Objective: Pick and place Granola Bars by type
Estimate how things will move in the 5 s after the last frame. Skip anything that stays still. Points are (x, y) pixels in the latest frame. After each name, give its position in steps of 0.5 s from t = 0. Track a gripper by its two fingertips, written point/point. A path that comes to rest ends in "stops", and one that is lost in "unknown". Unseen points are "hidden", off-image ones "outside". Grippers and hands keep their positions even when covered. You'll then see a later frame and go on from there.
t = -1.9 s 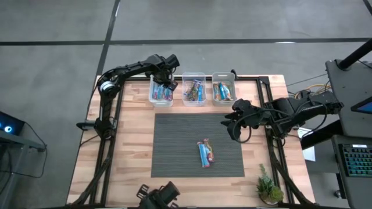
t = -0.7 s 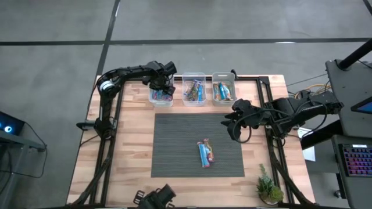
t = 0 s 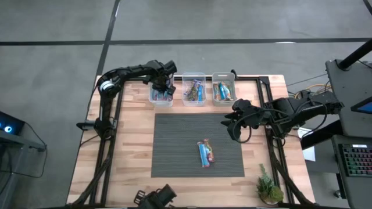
light blue granola bar: (160, 91) (167, 80) (184, 78) (201, 76) (213, 75) (222, 79) (226, 85) (225, 88) stops
robot's left gripper: (160, 92)/(161, 92) (166, 82)/(166, 82) (198, 77)/(198, 78) (211, 75)/(211, 75) (214, 77)/(214, 77) (223, 79)/(223, 79) (227, 85)/(227, 85) (224, 86)/(225, 87) (223, 82)/(225, 83) (223, 82)/(225, 83) (217, 81)/(217, 81)

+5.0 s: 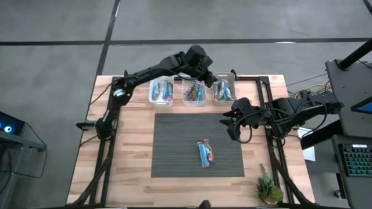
robot's left gripper: (216, 80)/(216, 80) (202, 80)/(202, 80) (181, 106)/(181, 106) (166, 113)/(166, 113) (160, 111)/(160, 111) (158, 113)/(158, 113) stops
robot's right gripper: (220, 121)/(223, 115) (219, 121)/(222, 115) (218, 121)/(221, 115) (213, 119)/(215, 113) (210, 117)/(211, 110) (207, 125)/(209, 120) (209, 128)/(211, 124) (201, 138)/(205, 134) (208, 143)/(217, 139) (208, 149)/(216, 144) (206, 150)/(214, 145)

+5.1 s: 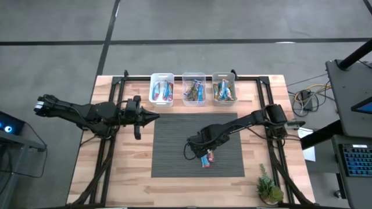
red and brown granola bar: (209, 150) (211, 150) (211, 150) (212, 150) (212, 150) (214, 146) (216, 133) (216, 103) (201, 93) (183, 90) (170, 88)
robot's right gripper: (206, 150)/(214, 145) (206, 149)/(214, 145) (205, 150)/(213, 146) (206, 150)/(213, 146) (208, 149)/(211, 147) (213, 145)/(214, 144) (212, 132)/(214, 131) (218, 99)/(220, 98) (197, 88)/(198, 88) (177, 85)/(179, 84) (166, 81)/(167, 80)

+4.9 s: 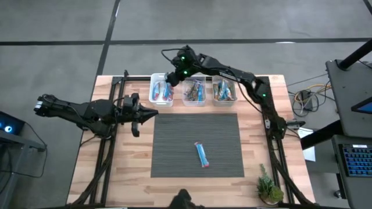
red and brown granola bar: (170, 88) (168, 88) (166, 88) (164, 86) (162, 86) (163, 88) (162, 91) stops
robot's right gripper: (167, 81)/(168, 80) (163, 84)/(165, 83) (165, 80)/(166, 80) (162, 76)/(163, 76) (161, 76)/(162, 76) (162, 81)/(163, 81) (162, 85)/(164, 85) (159, 84)/(163, 84) (157, 88)/(159, 88) (174, 94)/(174, 94) (199, 102)/(199, 102)

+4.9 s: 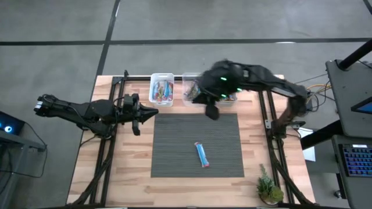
robot's left gripper: (158, 111)/(158, 111) (165, 110)/(166, 114) (179, 115)/(180, 121) (183, 130)/(183, 136) (189, 138)/(188, 144) (194, 141)/(192, 146) (198, 140)/(194, 145) (200, 141)/(196, 145) (202, 140)/(199, 145) (197, 137)/(194, 143) (198, 131)/(193, 138)
robot's right gripper: (192, 101)/(192, 101) (218, 108)/(218, 108) (215, 116)/(215, 116) (213, 124)/(213, 124) (213, 121)/(213, 119) (216, 118)/(217, 115) (229, 109)/(229, 106) stops

